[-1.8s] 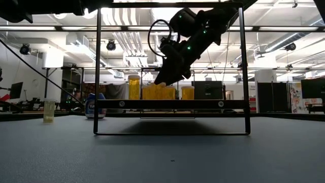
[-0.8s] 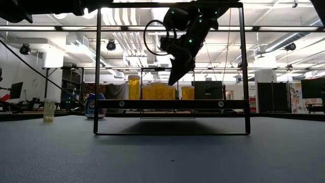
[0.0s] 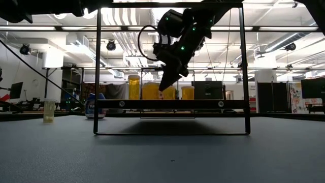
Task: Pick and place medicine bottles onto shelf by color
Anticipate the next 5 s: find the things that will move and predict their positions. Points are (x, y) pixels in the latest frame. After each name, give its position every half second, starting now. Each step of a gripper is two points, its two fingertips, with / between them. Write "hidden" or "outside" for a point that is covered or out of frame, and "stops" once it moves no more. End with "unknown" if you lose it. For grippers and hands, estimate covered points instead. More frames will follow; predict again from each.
robot's left gripper: (113, 0)/(113, 0) (113, 0)/(113, 0) (113, 0)/(113, 0) (113, 1)/(113, 1) (113, 1)/(113, 1) (113, 1)/(113, 1) (116, 6)/(116, 6) (124, 52)/(124, 52) (127, 80)/(127, 80) (135, 87)/(135, 87) (138, 85)/(138, 85)
robot's right gripper: (161, 90)/(161, 90) (159, 88)/(159, 88) (158, 85)/(158, 85) (146, 74)/(146, 74) (145, 81)/(145, 81) (144, 77)/(144, 77) (154, 65)/(154, 65) (176, 49)/(176, 49) (185, 46)/(185, 46) stops

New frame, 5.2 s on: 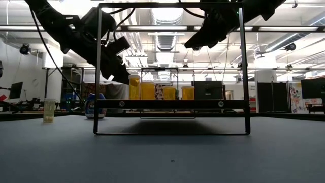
clear pale yellow pill bottle: (49, 111) (49, 111) (49, 111) (49, 111) (49, 111) (50, 110) (75, 62) (132, 44) (143, 59) (154, 73) (160, 85)
robot's left gripper: (138, 85)/(138, 85) (135, 75)/(135, 75) (69, 78)/(69, 78) (49, 90)/(51, 91) (49, 100)/(56, 102) (47, 105)/(51, 106) (76, 55)/(78, 51) (132, 42)/(131, 39) (159, 46)/(159, 44) (161, 72)/(161, 70) (157, 79)/(156, 79)
robot's right gripper: (185, 46)/(185, 46) (171, 62)/(171, 62) (176, 64)/(176, 64) (178, 65)/(178, 65) (178, 65)/(178, 65) (179, 66)/(179, 66) (188, 54)/(188, 54) (197, 56)/(197, 56) (211, 52)/(211, 52) (210, 56)/(210, 56) (210, 56)/(210, 56)

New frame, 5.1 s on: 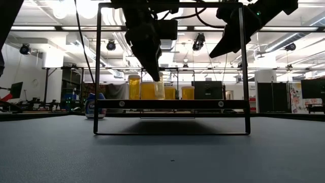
robot's left gripper: (158, 80)/(157, 79) (158, 79)/(157, 78) (158, 79)/(157, 78) (159, 78)/(156, 75) (147, 29)/(142, 24) (135, 32)/(129, 25) (130, 45)/(125, 41) (126, 64)/(122, 62) (125, 72)/(121, 71) (124, 71)/(123, 71) (126, 82)/(126, 82)
robot's right gripper: (210, 56)/(210, 56) (210, 56)/(210, 56) (210, 56)/(210, 56) (210, 56)/(210, 56) (205, 56)/(205, 56) (196, 62)/(196, 62) (193, 69)/(193, 69) stops

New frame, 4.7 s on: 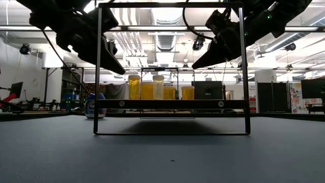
robot's left gripper: (123, 72)/(123, 72) (128, 81)/(128, 81) (128, 82)/(128, 82) (130, 52)/(130, 52) (133, 26)/(132, 26) (128, 27)/(128, 27) (116, 23)/(116, 23) (115, 22)/(115, 22) (115, 18)/(115, 18) stops
robot's right gripper: (193, 67)/(193, 67) (193, 68)/(193, 68) (193, 68)/(193, 68) (190, 60)/(190, 60) (195, 48)/(195, 48) (179, 29)/(179, 29) (182, 32)/(182, 32) (239, 37)/(239, 37) outside outside outside

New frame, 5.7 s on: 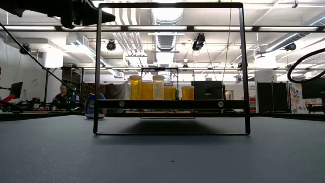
pink pill bottle: hidden hidden hidden (242, 45) (223, 55) (198, 71) (191, 81) (193, 86) stops
robot's right gripper: outside outside outside (276, 46)/(285, 50) (211, 44)/(217, 48) (195, 67)/(199, 70) (191, 75)/(196, 78) (192, 82)/(197, 85) (190, 81)/(199, 86) (193, 65)/(201, 71) (210, 79)/(212, 80)

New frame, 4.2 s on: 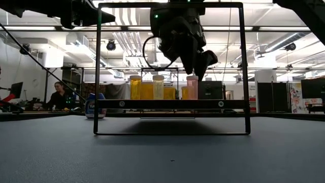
robot's right gripper: (191, 75)/(199, 81) (199, 67)/(204, 71) (207, 84)/(208, 85) (203, 84)/(204, 85) (201, 84)/(201, 85) (198, 89)/(199, 89) (203, 89)/(203, 89) (202, 88)/(203, 88) (194, 90)/(195, 91) (205, 100)/(205, 101) (216, 97)/(217, 98)

